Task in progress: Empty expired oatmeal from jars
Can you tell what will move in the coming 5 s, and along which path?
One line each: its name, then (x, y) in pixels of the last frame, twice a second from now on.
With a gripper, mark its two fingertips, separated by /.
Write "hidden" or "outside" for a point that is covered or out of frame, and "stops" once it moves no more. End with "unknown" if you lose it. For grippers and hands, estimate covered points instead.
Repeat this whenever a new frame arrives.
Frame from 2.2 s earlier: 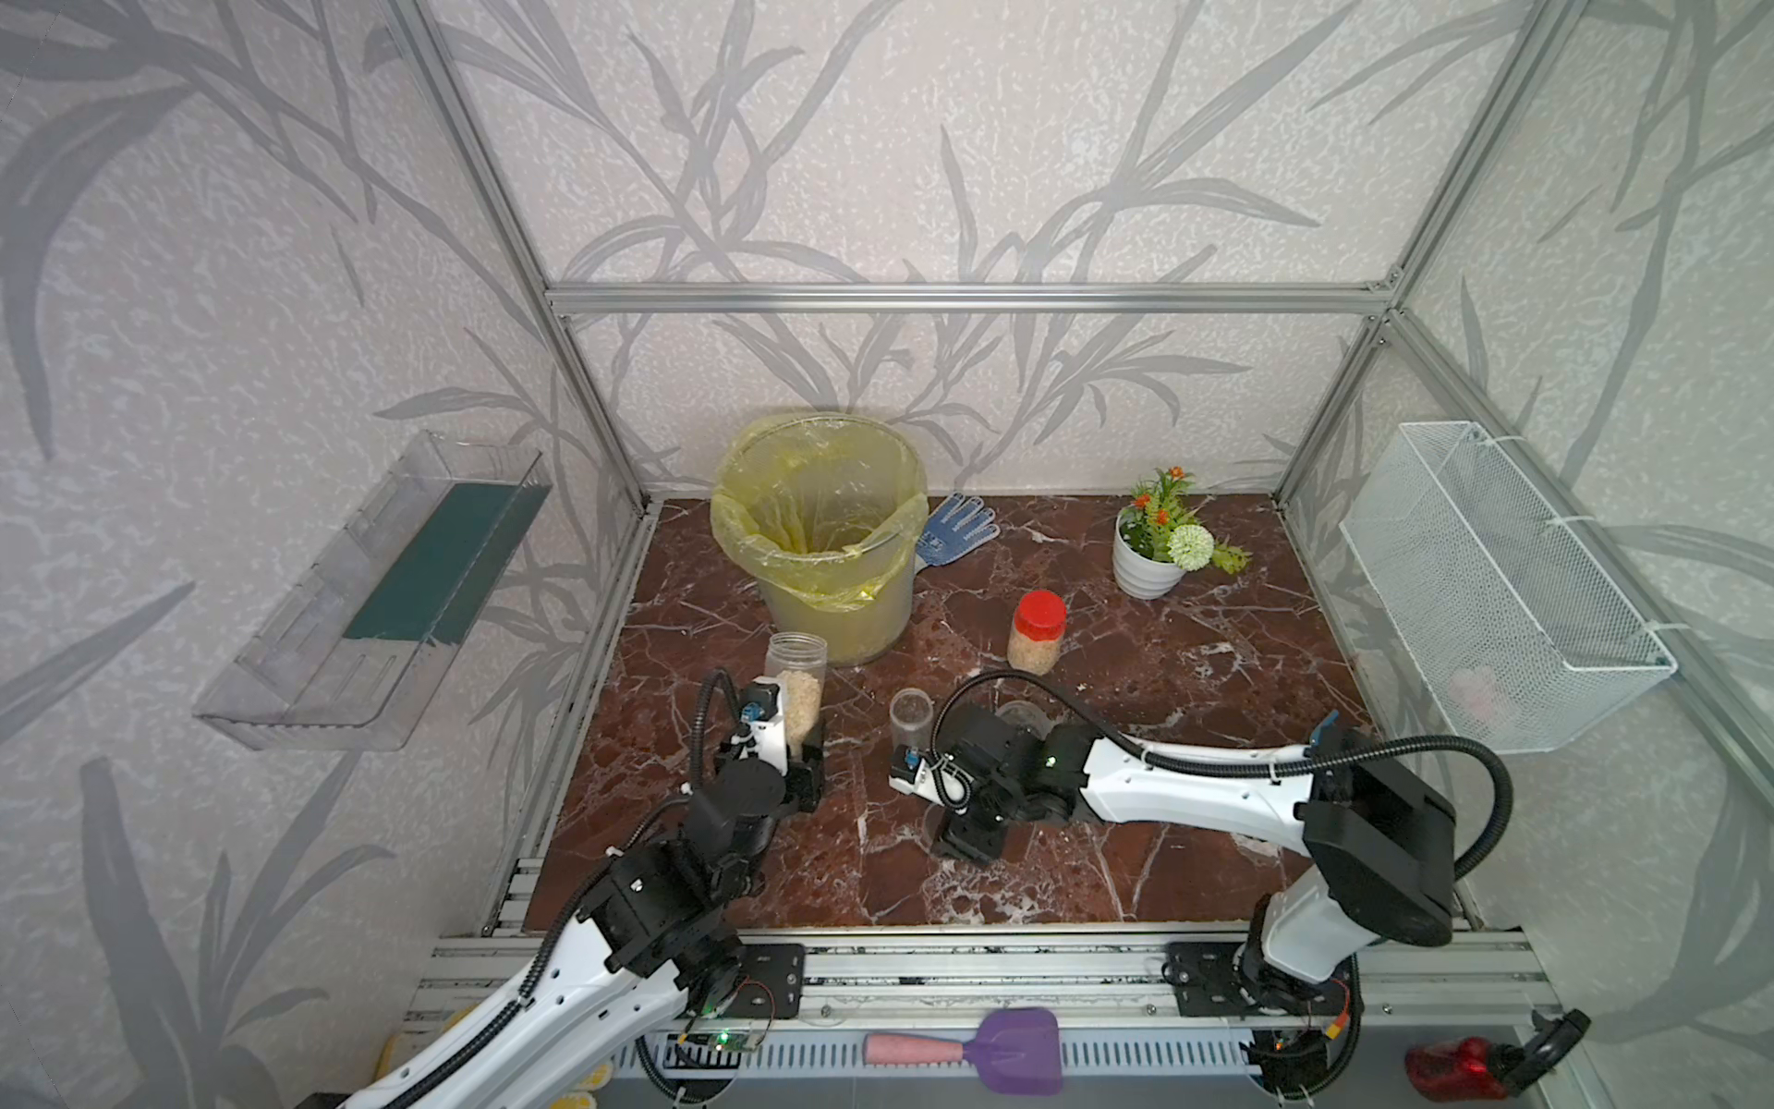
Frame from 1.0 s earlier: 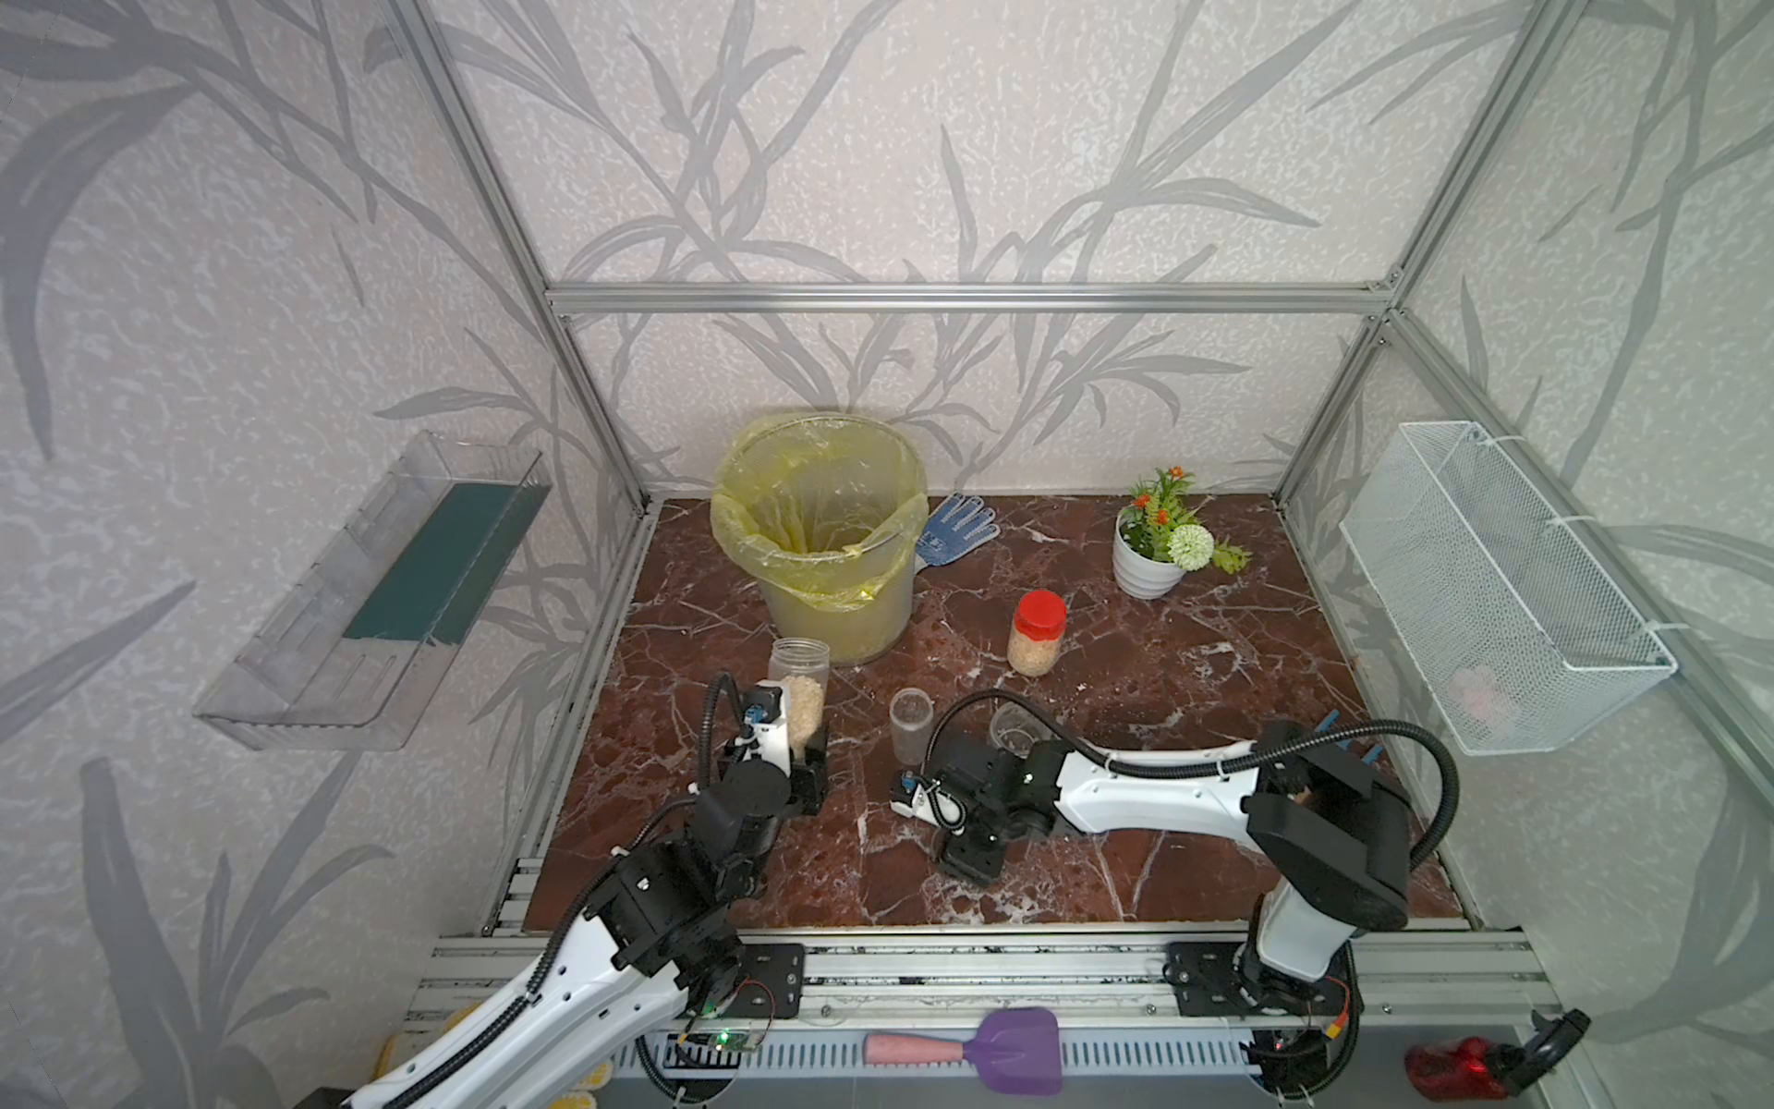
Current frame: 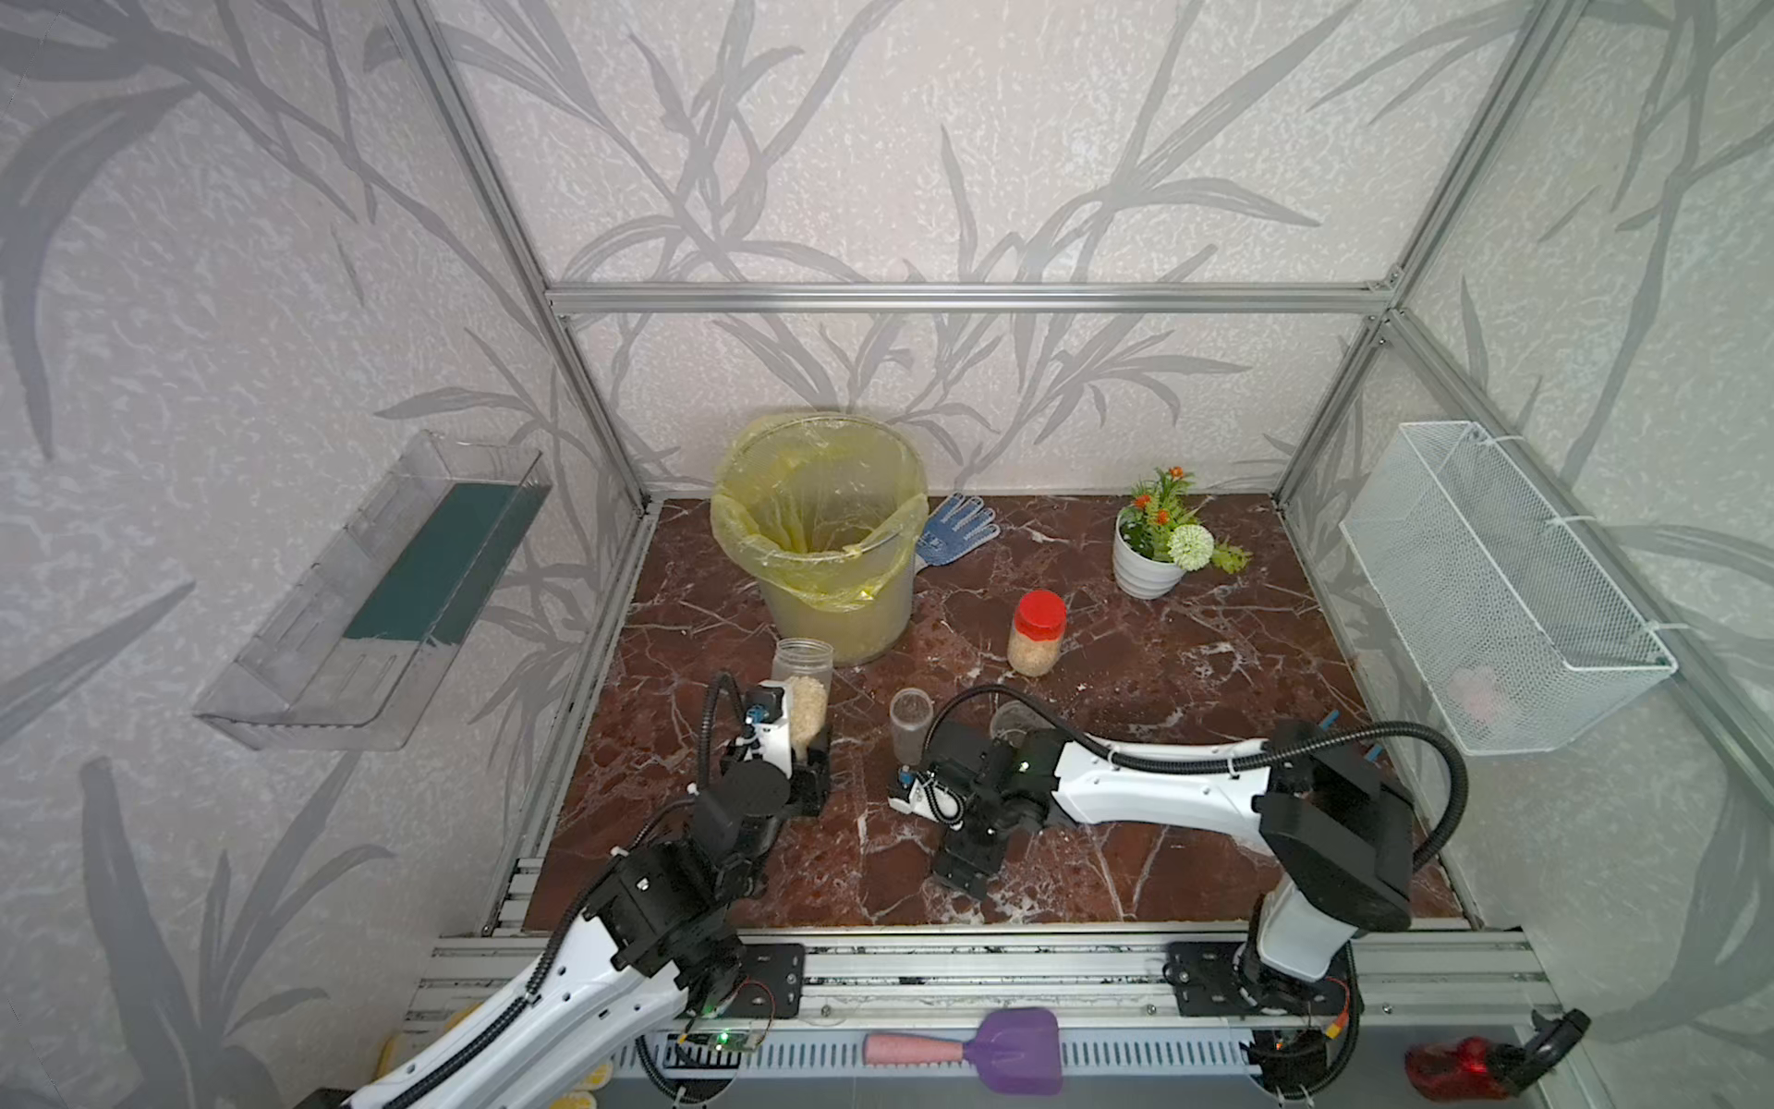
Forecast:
clear oatmeal jar: (801, 696) (815, 679) (851, 622) (861, 555) (870, 488) (861, 484) (854, 482) (858, 475) (848, 481) (837, 482) (826, 476)
robot's left gripper: (783, 721)/(830, 727) (797, 705)/(845, 715) (830, 637)/(878, 655) (840, 534)/(887, 555) (840, 514)/(884, 538) (837, 500)/(880, 524) (813, 503)/(887, 531) (772, 527)/(847, 507) (796, 549)/(818, 485) (816, 523)/(803, 449) (826, 519)/(801, 449)
robot's right gripper: (936, 883)/(958, 813) (933, 832)/(955, 755) (967, 690)/(999, 647) (921, 538)/(962, 523) (863, 465)/(904, 472) (845, 449)/(875, 457) (833, 444)/(866, 455) (853, 439)/(889, 454) (838, 421)/(871, 440) (826, 437)/(860, 456) (822, 426)/(854, 447)

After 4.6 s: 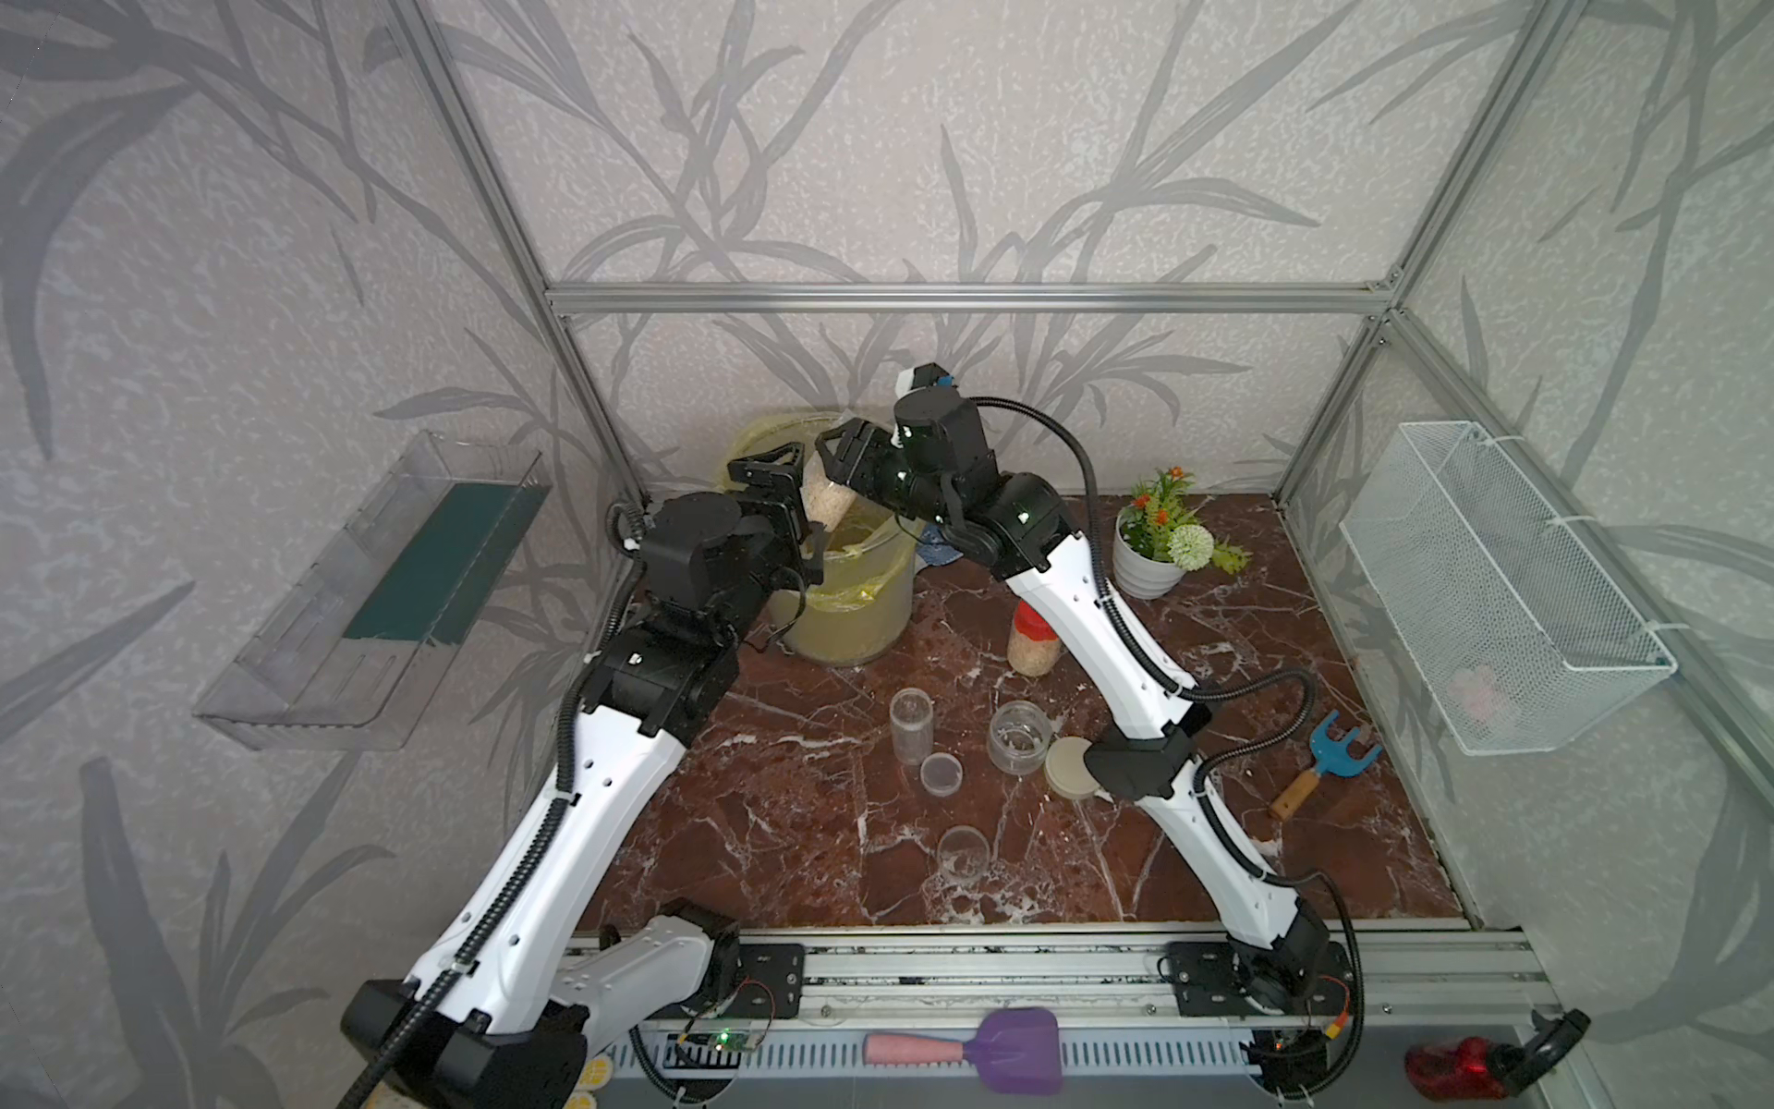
clear oatmeal jar: (834, 482) (823, 474) (821, 467) (818, 459) (816, 456) (813, 453) (820, 451) (827, 445) (821, 440) (824, 449) (818, 470)
robot's left gripper: (814, 520)/(796, 446) (828, 517)/(801, 449) (828, 497)/(794, 436) (820, 474)/(790, 431) (818, 461)/(789, 423) (814, 463)/(789, 426) (814, 471)/(792, 433) (820, 458)/(801, 419) (795, 456)/(780, 416) (800, 458)/(787, 417) (790, 483)/(788, 441)
robot's right gripper: (826, 435)/(860, 454) (818, 427)/(850, 449) (809, 428)/(840, 449) (808, 420)/(837, 444) (809, 412)/(835, 438) (792, 414)/(839, 452) (807, 436)/(861, 469) (837, 455)/(905, 453) (893, 500)/(953, 462) (987, 523)/(1040, 480) (1025, 580)/(1076, 534)

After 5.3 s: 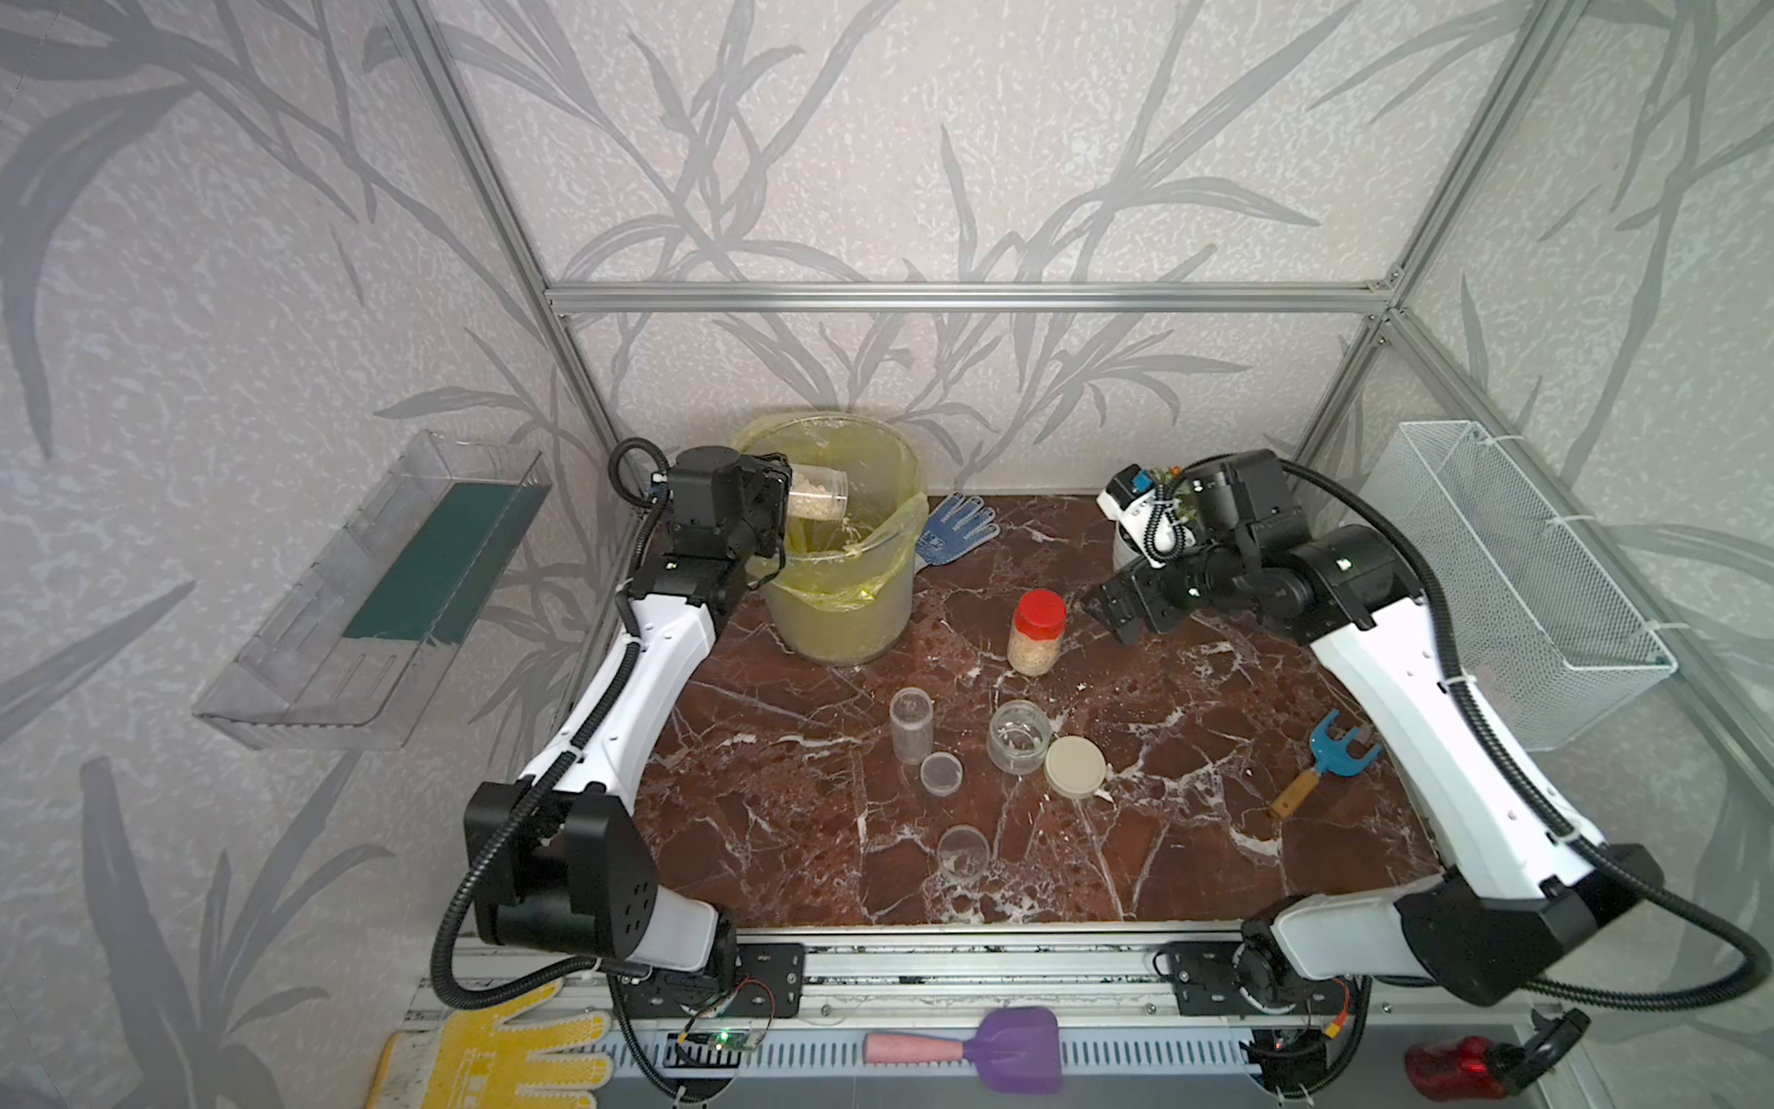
clear oatmeal jar: (807, 494) (820, 482) (832, 488) (845, 478) (850, 474) (853, 474) (940, 499) (1028, 566) (1048, 579) (1060, 599) (1069, 613)
robot's left gripper: (776, 498)/(781, 457) (779, 468)/(804, 434) (790, 467)/(829, 449) (799, 445)/(845, 447) (804, 465)/(849, 472) (807, 417)/(855, 410) (898, 474)/(935, 448) (977, 551)/(1007, 521) (1013, 579)/(1031, 544) (1022, 604)/(1031, 568) (1047, 614)/(1054, 579)
robot's right gripper: (1086, 600)/(1144, 559) (1140, 637)/(1203, 613) (1150, 623)/(1214, 614) (1145, 617)/(1206, 609) (1137, 617)/(1196, 608) (1139, 598)/(1196, 596) (1141, 579)/(1176, 599) (1162, 594)/(1171, 628) (1102, 611)/(1108, 644) (1097, 592)/(1096, 627) (1092, 592)/(1089, 626)

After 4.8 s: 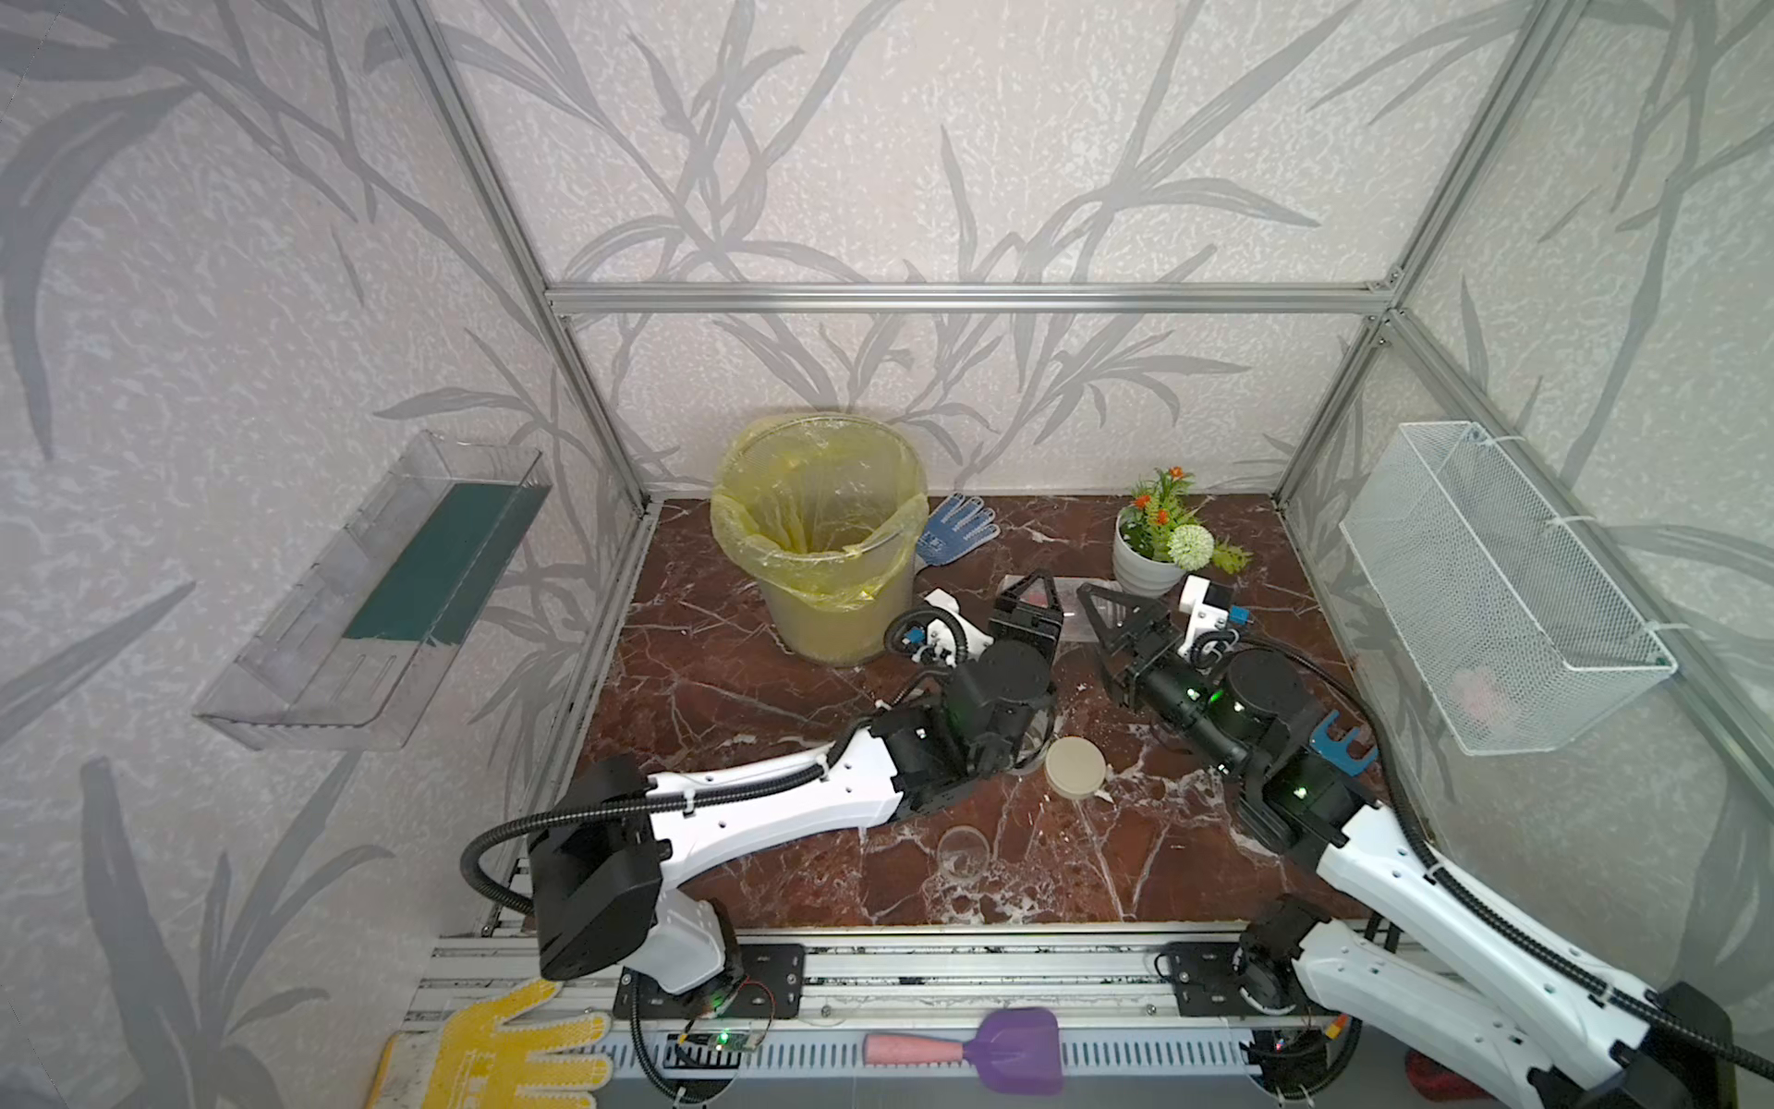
clear oatmeal jar: (1067, 610) (1070, 615) (1068, 613) (1061, 617) (994, 679) (916, 754) (881, 796) (874, 814) stops
robot's left gripper: (1036, 606)/(1043, 571) (1054, 614)/(1060, 579) (1060, 614)/(1063, 578) (997, 639)/(1014, 584) (875, 663)/(913, 605) (727, 757)/(777, 704) (715, 766)/(770, 716) (715, 770)/(773, 722) (715, 766)/(775, 721) (715, 765)/(777, 721) (729, 754)/(798, 716)
robot's right gripper: (1095, 591)/(1092, 626) (1092, 595)/(1089, 623) (1096, 594)/(1093, 618) (1070, 602)/(1075, 617) (1021, 628)/(1042, 633) (901, 766)/(931, 730) (862, 822)/(888, 777) (854, 839)/(878, 795) (854, 846)/(886, 793) (859, 859)/(900, 788) (901, 837)/(952, 765)

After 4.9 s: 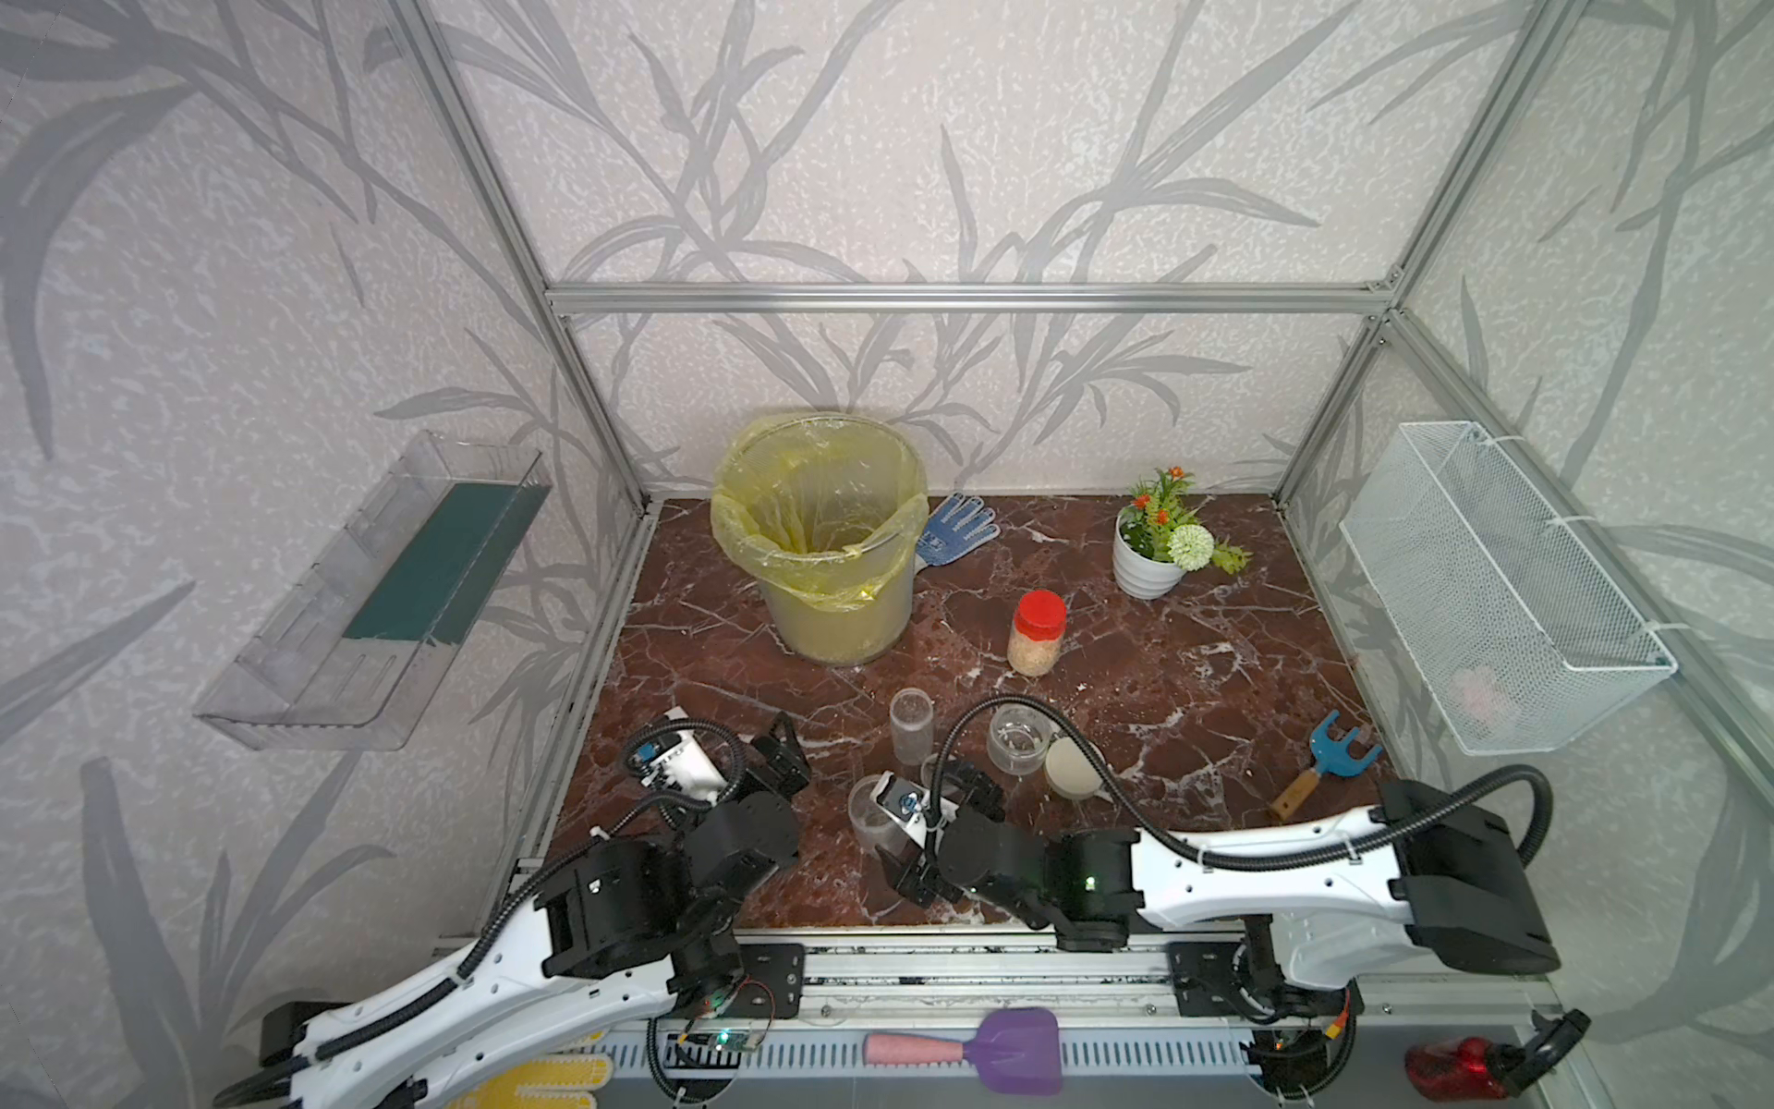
red-lidded oatmeal jar: (1037, 635) (1037, 635) (1037, 635) (1037, 635) (1037, 635) (1037, 635) (1040, 630) (1067, 611) (1090, 604) (1097, 619) (1098, 624)
robot's left gripper: (724, 759)/(789, 718) (771, 712)/(849, 686) (817, 663)/(898, 648) (844, 651)/(922, 644) (862, 652)/(938, 647) (865, 650)/(942, 648) (866, 646)/(943, 646) (915, 628)/(987, 650) (1008, 612)/(1067, 663) (1027, 615)/(1080, 675) (1036, 612)/(1086, 674)
robot's right gripper: (881, 845)/(929, 772) (1010, 748)/(1078, 699) (1044, 655)/(1109, 630) (1012, 636)/(1070, 610) (1011, 625)/(1067, 601) (1008, 620)/(1055, 601) (1010, 620)/(1049, 604) (1047, 589)/(1088, 578) (1086, 574)/(1128, 567) (1095, 586)/(1134, 582) (1094, 589)/(1129, 586)

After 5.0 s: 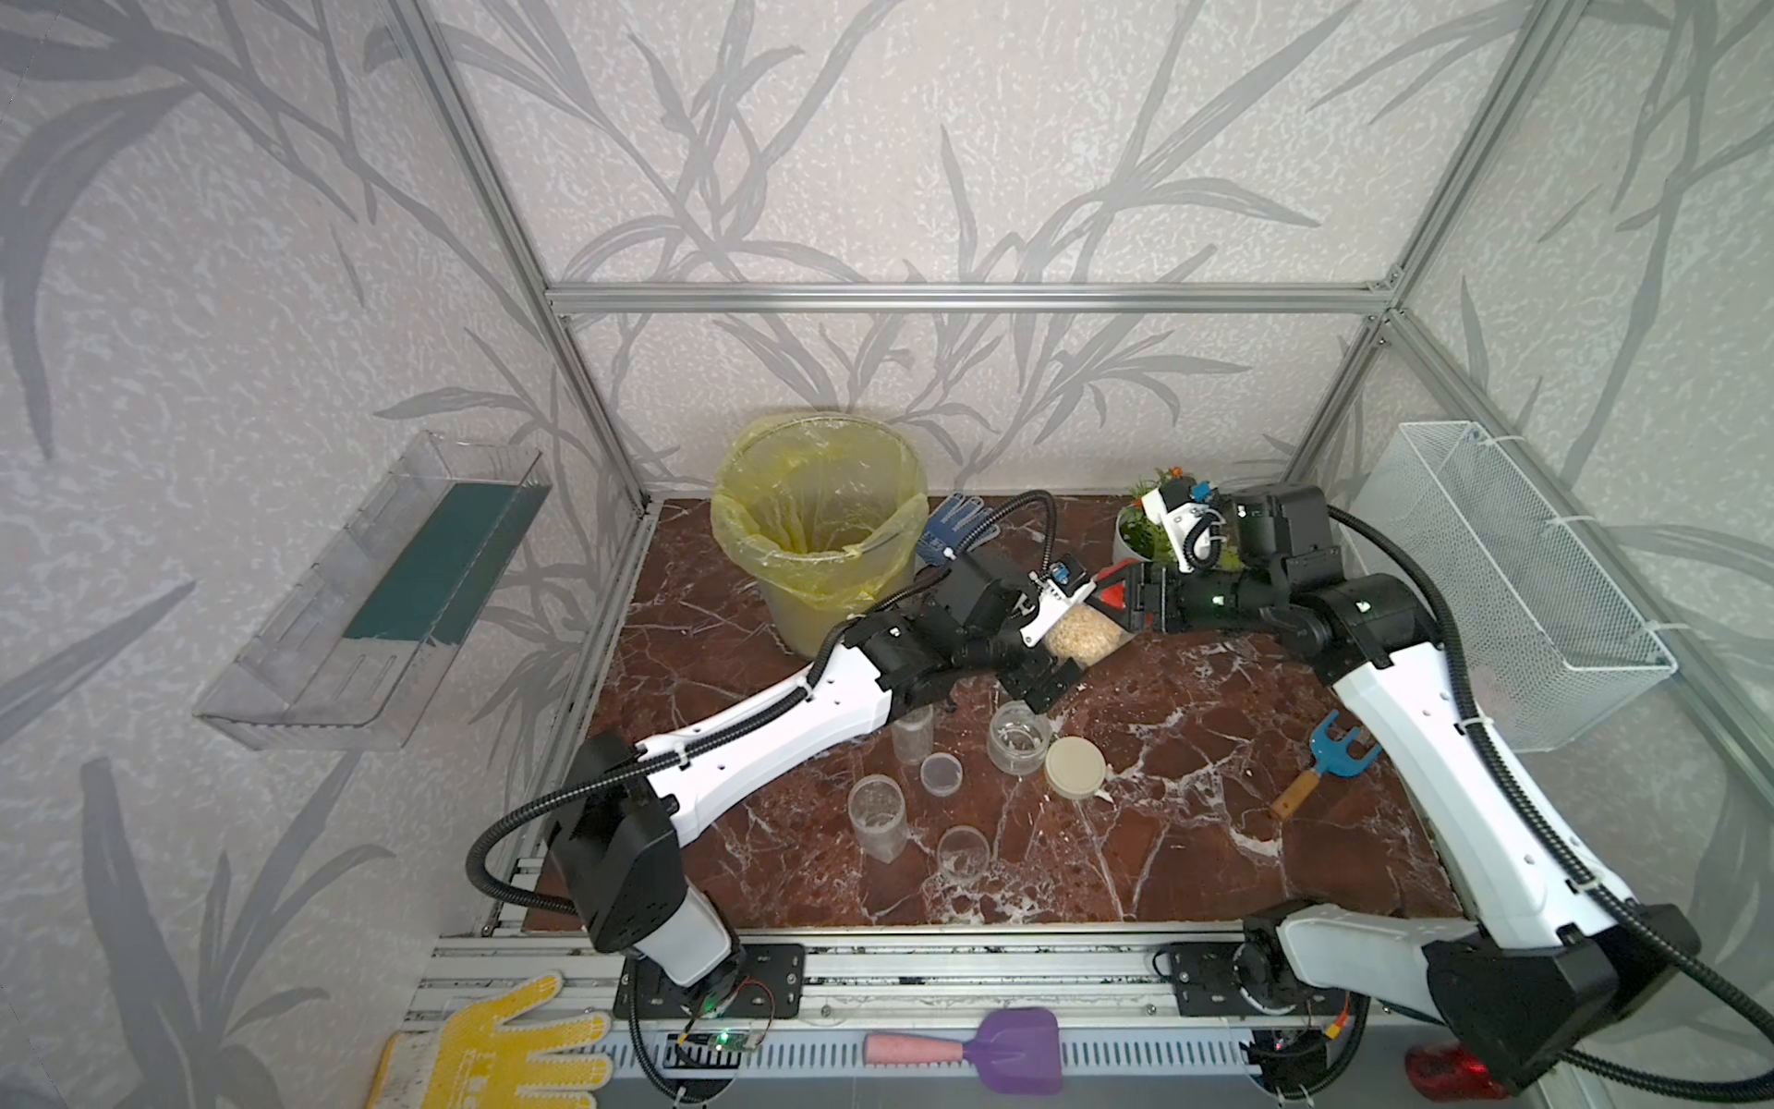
red-lidded oatmeal jar: (1098, 624) (1103, 624) (1106, 624) (1100, 610) (1078, 586) (1065, 581) (1067, 584) (1065, 586) stops
robot's left gripper: (1037, 612)/(1087, 674) (1055, 612)/(1097, 666) (1076, 637)/(1085, 651) (1067, 625)/(1079, 643) (1045, 614)/(1058, 631) (1020, 602)/(1034, 619) (1025, 605)/(1039, 622) (1024, 606)/(1038, 623) (1013, 582)/(1068, 646) (1013, 587)/(1068, 652) (1024, 585)/(1069, 636)
robot's right gripper: (1094, 590)/(1128, 588) (1092, 594)/(1122, 596) (1097, 594)/(1128, 598) (1099, 602)/(1135, 608) (1130, 598)/(1163, 610) (1144, 554)/(1168, 584) (1083, 543)/(1117, 567) (1052, 562)/(1082, 575) (1051, 566)/(1080, 579) stops

